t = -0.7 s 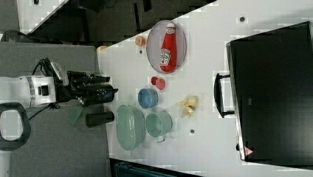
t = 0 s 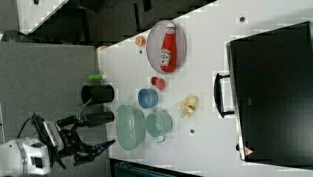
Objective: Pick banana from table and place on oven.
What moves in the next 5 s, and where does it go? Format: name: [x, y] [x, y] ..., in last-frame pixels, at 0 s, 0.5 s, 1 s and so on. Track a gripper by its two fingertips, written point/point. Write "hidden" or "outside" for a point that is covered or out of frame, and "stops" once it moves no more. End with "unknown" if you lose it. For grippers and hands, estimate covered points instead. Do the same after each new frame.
peeled toy banana: [188, 106] [188, 106] [188, 106] [188, 106] [184, 106] [163, 103] [142, 100] [128, 98] [176, 103] [224, 107] [260, 110]
black robot gripper: [115, 141]/[94, 119] [150, 126]/[134, 107] [174, 116]/[162, 99] [184, 115]/[173, 99] [188, 113]/[177, 99] [165, 110]/[156, 99] [141, 107]/[134, 99] [126, 105]/[120, 99] [174, 111]/[167, 100] [221, 117]/[213, 101] [246, 118]/[235, 99]

